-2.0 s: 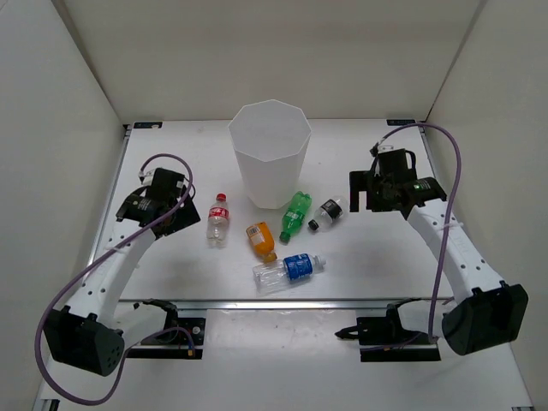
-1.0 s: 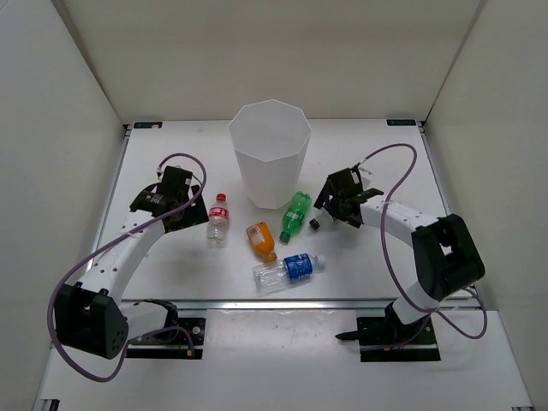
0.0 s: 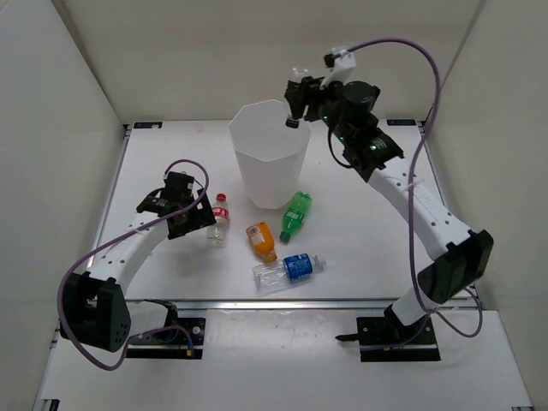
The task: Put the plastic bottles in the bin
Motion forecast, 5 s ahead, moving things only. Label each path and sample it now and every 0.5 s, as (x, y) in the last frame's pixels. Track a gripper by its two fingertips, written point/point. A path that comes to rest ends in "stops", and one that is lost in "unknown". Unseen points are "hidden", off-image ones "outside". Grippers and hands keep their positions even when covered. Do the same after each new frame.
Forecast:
clear bottle with black label: (296, 97) hidden (279, 149) hidden hidden hidden hidden hidden hidden hidden hidden
clear bottle with red label: (218, 220) (218, 220) (215, 211) (201, 175) (228, 108) hidden hidden hidden hidden hidden hidden
green bottle: (295, 216) (295, 216) (295, 216) (295, 216) (295, 216) (295, 216) (295, 216) (295, 216) (299, 217) (341, 150) (288, 108)
robot's left gripper: (185, 232)/(211, 223) (191, 230)/(217, 220) (208, 226)/(231, 218) (194, 207)/(212, 199) (227, 100)/(247, 92) (261, 120)/(288, 113) (202, 171)/(230, 163) (185, 241)/(211, 228) (187, 248)/(212, 234) (191, 248)/(216, 235) (206, 247)/(230, 236)
robot's right gripper: (289, 94)/(306, 89) (252, 131)/(278, 118) (294, 131)/(326, 119) (350, 190)/(381, 191) (326, 222)/(354, 219) (317, 225)/(344, 222) (302, 222)/(330, 219) (284, 210)/(312, 213) (294, 209)/(308, 212) (333, 134)/(353, 136) (262, 116)/(280, 108)

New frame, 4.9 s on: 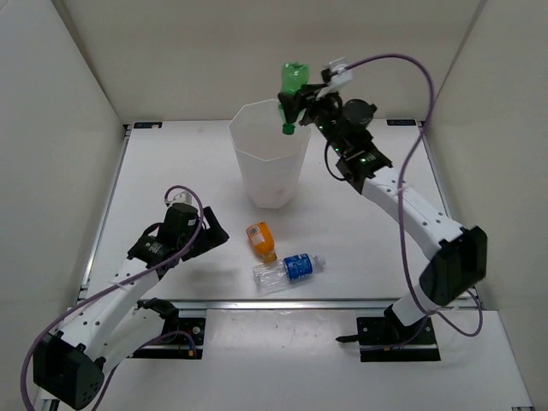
green bottle: (292, 96) (274, 149) (271, 161) (271, 161) (271, 161) (269, 162) (269, 163) (269, 163) hidden (269, 163) hidden
orange bottle: (261, 241) (261, 241) (261, 241) (245, 226) (246, 141) (275, 136) (287, 158) (287, 158) hidden (287, 158) (286, 154)
clear bottle with blue label: (289, 270) (289, 270) (289, 270) (289, 270) (289, 270) (289, 270) (287, 269) (283, 267) (272, 184) (265, 133) (261, 148)
robot's left gripper: (202, 247)/(227, 235) (221, 242)/(246, 234) (245, 237)/(270, 231) (245, 230)/(265, 225) (206, 120)/(231, 111) (252, 123)/(280, 120) (205, 144)/(238, 139) (162, 241)/(191, 229) (163, 243)/(191, 230) (170, 239)/(198, 227) (169, 231)/(197, 219)
robot's right gripper: (280, 94)/(300, 87) (261, 121)/(291, 106) (351, 161)/(385, 161) (357, 192)/(389, 194) (312, 246)/(334, 225) (305, 264)/(317, 236) (291, 280)/(287, 249) (280, 285)/(275, 261) (259, 229)/(262, 206) (252, 104)/(263, 85) (253, 115)/(275, 94)

